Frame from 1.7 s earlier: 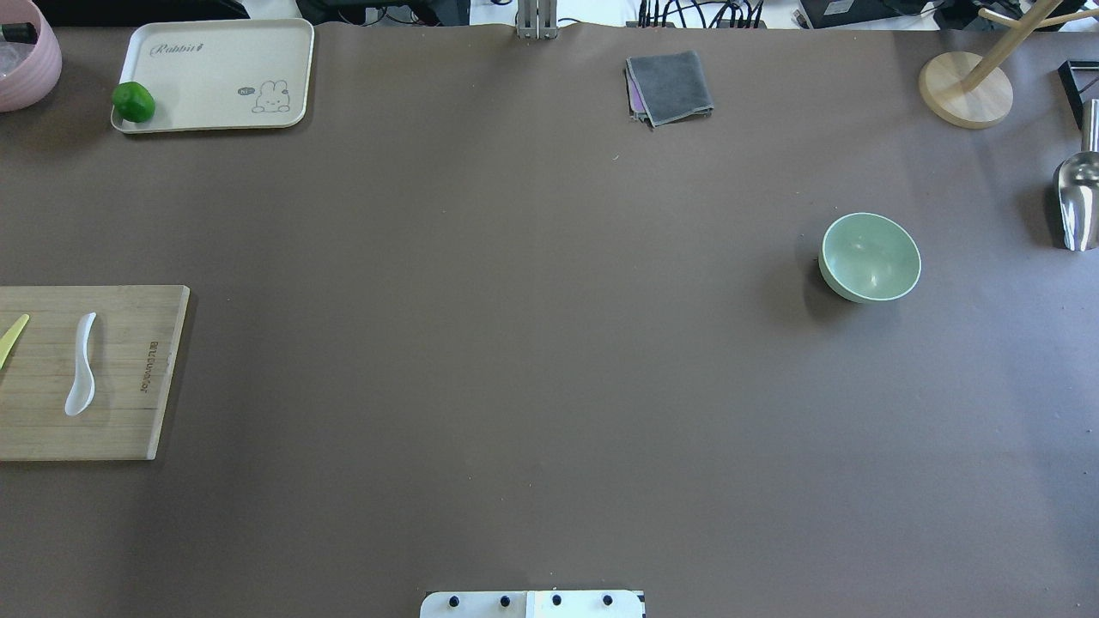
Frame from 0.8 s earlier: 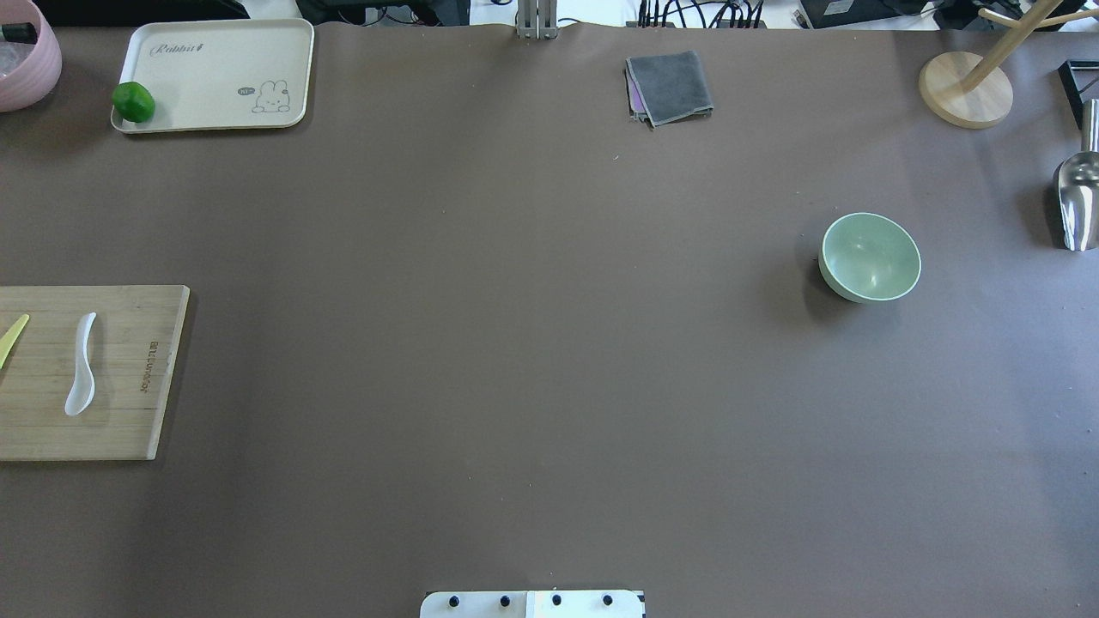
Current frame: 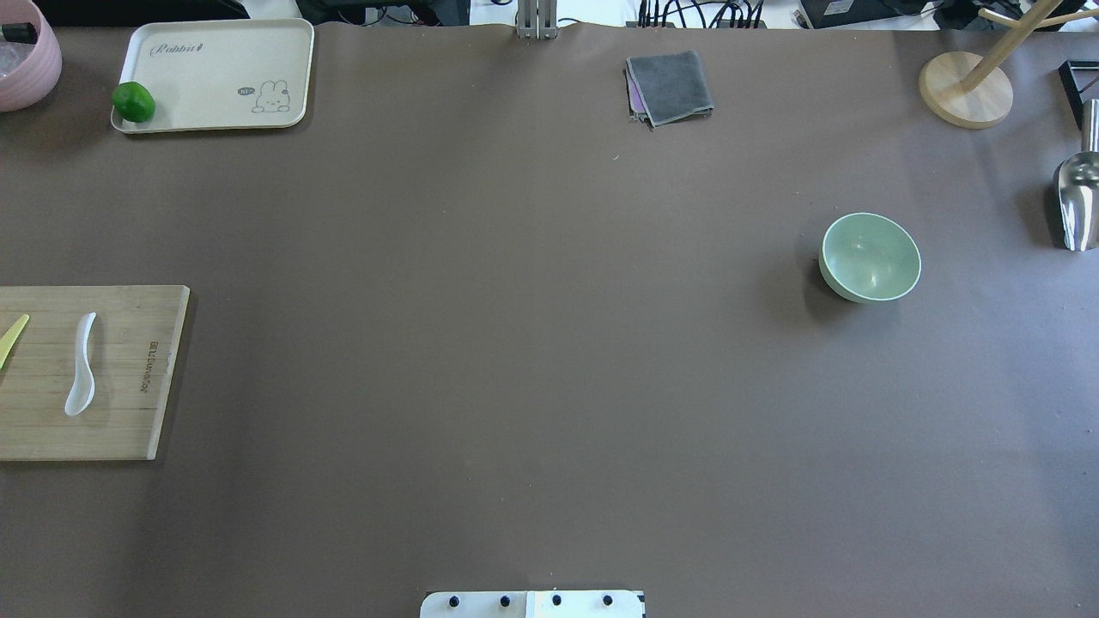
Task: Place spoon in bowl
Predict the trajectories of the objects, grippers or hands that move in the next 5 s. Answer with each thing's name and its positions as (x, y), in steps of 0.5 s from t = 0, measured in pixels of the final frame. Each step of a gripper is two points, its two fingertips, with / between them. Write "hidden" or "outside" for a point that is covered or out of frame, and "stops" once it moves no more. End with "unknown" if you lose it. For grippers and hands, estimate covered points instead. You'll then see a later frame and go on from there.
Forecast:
light green bowl: (871, 258) (871, 258) (871, 258) (871, 258) (871, 258) (871, 258) (871, 258) (871, 258) (847, 250) (767, 251) (631, 298)
robot's left gripper: outside outside outside outside outside outside/(56, 268) (5, 272)/(67, 272) (4, 274)/(66, 274) (9, 276)/(70, 275) (40, 316)/(99, 310) (34, 347)/(94, 338)
robot's right gripper: outside outside outside outside outside (989, 252)/(1047, 256) (906, 261)/(960, 266) (899, 268)/(942, 272) (901, 267)/(909, 268) (795, 256)/(798, 256) (643, 321)/(645, 322)

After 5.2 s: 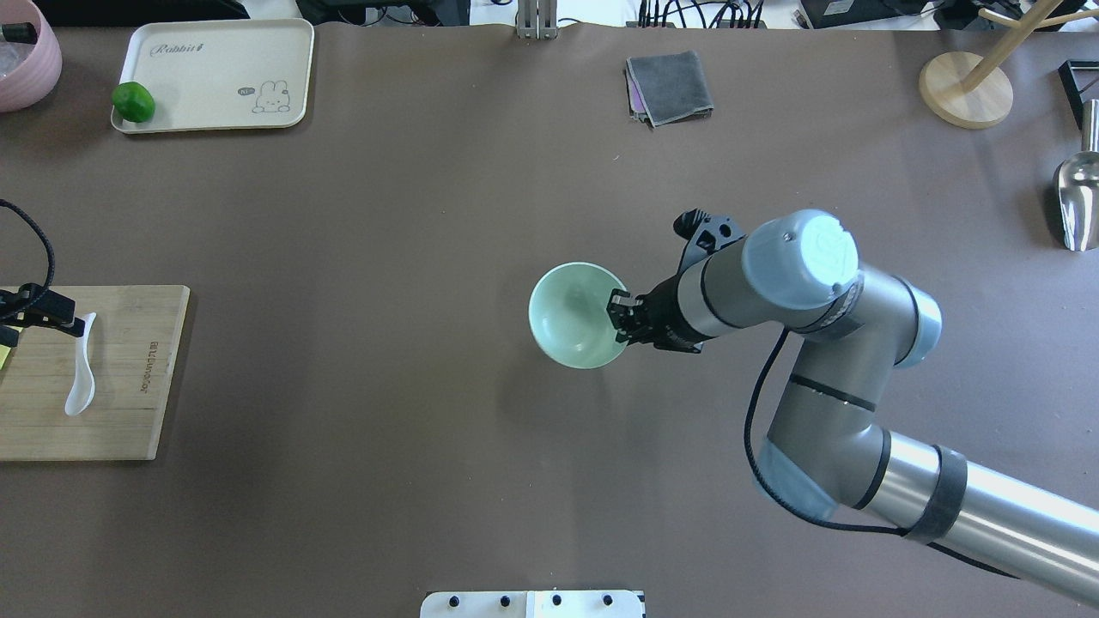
light green bowl: (580, 316) (528, 369) (520, 379) stops
white soup spoon: (81, 367) (81, 367) (81, 367) (83, 367) (96, 367) (125, 356) (221, 324) (401, 350) (495, 370) (506, 375) (507, 376)
robot's left gripper: (31, 354)/(90, 346) (44, 365)/(96, 360) (59, 366)/(102, 362) (79, 362)/(117, 359) (119, 361)/(124, 360) (153, 346)/(157, 345) (298, 302)/(302, 301) (446, 337)/(451, 335) (471, 351)/(495, 342) (404, 341)/(470, 316) (275, 286)/(348, 274)
robot's right gripper: (609, 350)/(611, 351) (572, 392)/(575, 393) (561, 395)/(576, 400) (547, 372)/(598, 392) (548, 355)/(607, 380) (558, 334)/(617, 361) (683, 263)/(744, 292) (840, 252)/(903, 269) (886, 252)/(948, 266) (897, 247)/(960, 263) (977, 234)/(1041, 246)

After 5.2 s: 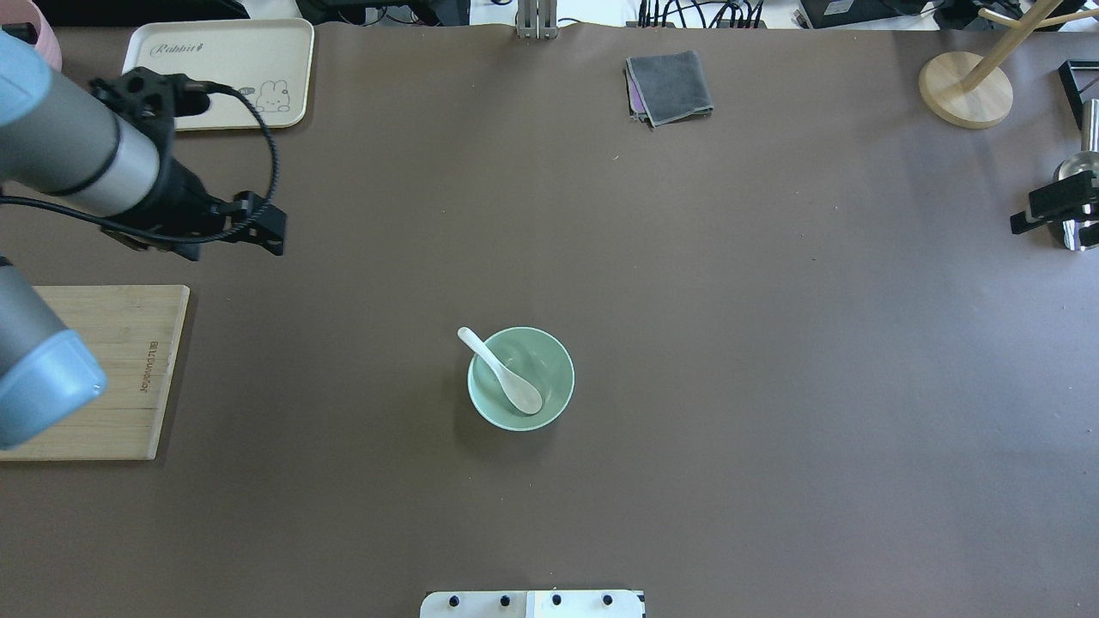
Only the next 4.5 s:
robot's left gripper: (181, 260)/(256, 257) outside outside outside outside outside outside stops
robot's right gripper: (1036, 222)/outside outside outside outside outside stops

